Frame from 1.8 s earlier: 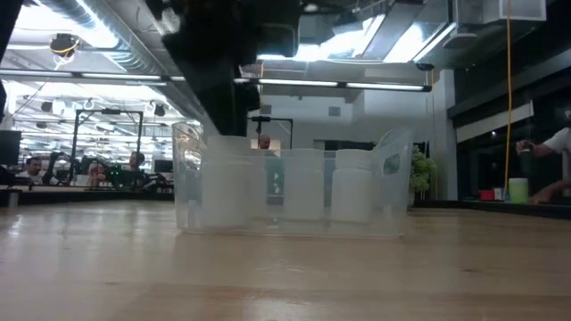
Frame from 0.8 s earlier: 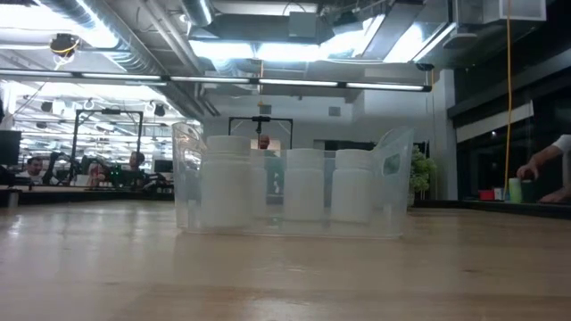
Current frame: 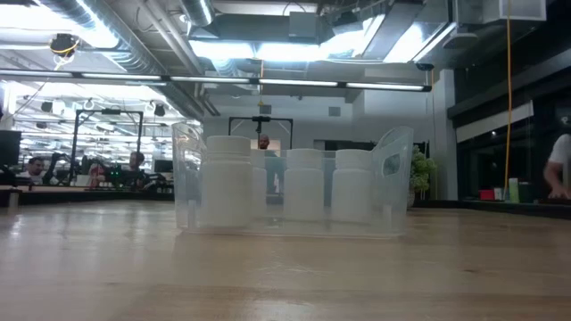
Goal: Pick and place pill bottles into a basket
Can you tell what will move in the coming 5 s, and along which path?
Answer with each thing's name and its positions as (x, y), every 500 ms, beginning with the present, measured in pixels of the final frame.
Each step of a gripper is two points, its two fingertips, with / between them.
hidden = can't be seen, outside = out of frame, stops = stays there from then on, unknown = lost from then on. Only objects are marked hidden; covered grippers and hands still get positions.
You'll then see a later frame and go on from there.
white pill bottle: hidden hidden hidden hidden hidden hidden hidden hidden (331, 47) (328, 65) (336, 101)
robot's right gripper: outside outside outside outside outside outside outside outside/(460, 22) (336, 25)/(328, 38) (331, 65)/(318, 78) (339, 101)/(324, 112)

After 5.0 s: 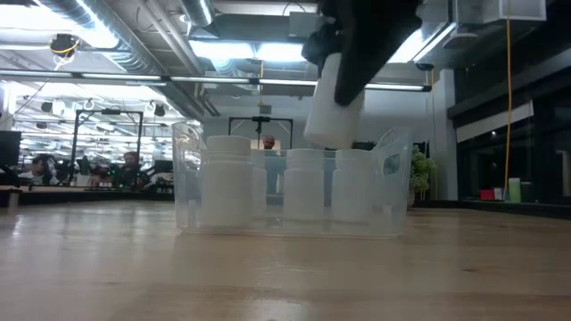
white pill bottle: (336, 101) (352, 143) (360, 168) (364, 178) (366, 185) stops
robot's left gripper: outside outside outside outside outside outside (89, 31)/outside outside outside outside outside
robot's right gripper: (339, 101)/(324, 112) (357, 146)/(339, 153) (367, 171)/(347, 176) (369, 170)/(347, 177) (320, 81)/(299, 100) outside outside outside outside outside outside

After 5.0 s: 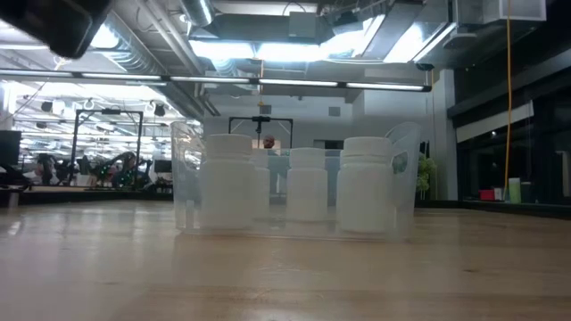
white pill bottle: hidden hidden (39, 25) (244, 74) (275, 83) (305, 93) (289, 127) (290, 166) (296, 184) stops
robot's left gripper: outside outside (36, 47)/outside (241, 90)/(251, 67) (272, 108)/(284, 87) (311, 112)/(325, 88) (289, 140)/(300, 122) (286, 179)/(295, 168) (288, 181)/(304, 169) (272, 148)/(285, 128) (302, 46)/(313, 27)

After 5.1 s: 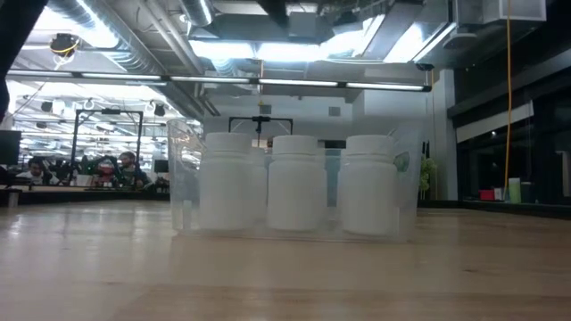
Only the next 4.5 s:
robot's left gripper: (287, 32)/(294, 12) outside outside (114, 27)/outside (145, 64)/(119, 39) (160, 93)/(150, 76) stops
robot's right gripper: outside outside outside outside outside (464, 11)/(458, 27) (462, 40)/(443, 62) (468, 40)/(450, 57) (463, 59)/(446, 74) (451, 69)/(440, 84)

